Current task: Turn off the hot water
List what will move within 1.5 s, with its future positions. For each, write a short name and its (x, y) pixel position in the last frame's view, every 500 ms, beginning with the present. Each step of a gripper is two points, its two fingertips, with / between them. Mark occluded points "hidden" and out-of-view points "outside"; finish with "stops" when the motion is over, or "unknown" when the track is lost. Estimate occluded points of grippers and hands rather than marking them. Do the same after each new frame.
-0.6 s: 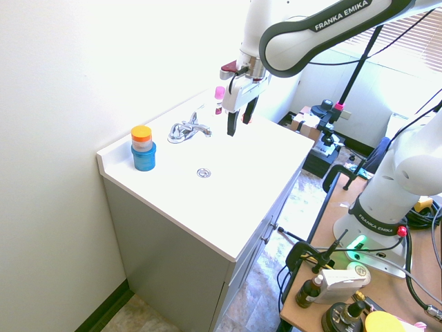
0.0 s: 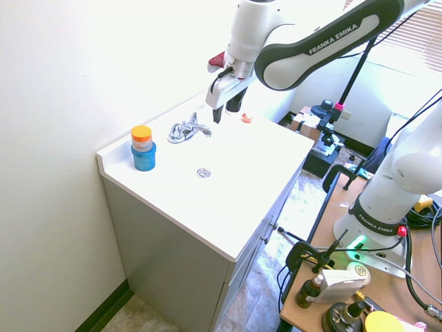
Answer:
robot gripper: (218, 123)/(235, 111) (200, 123)/(218, 108) (185, 123)/(202, 107) (183, 129)/(200, 113)

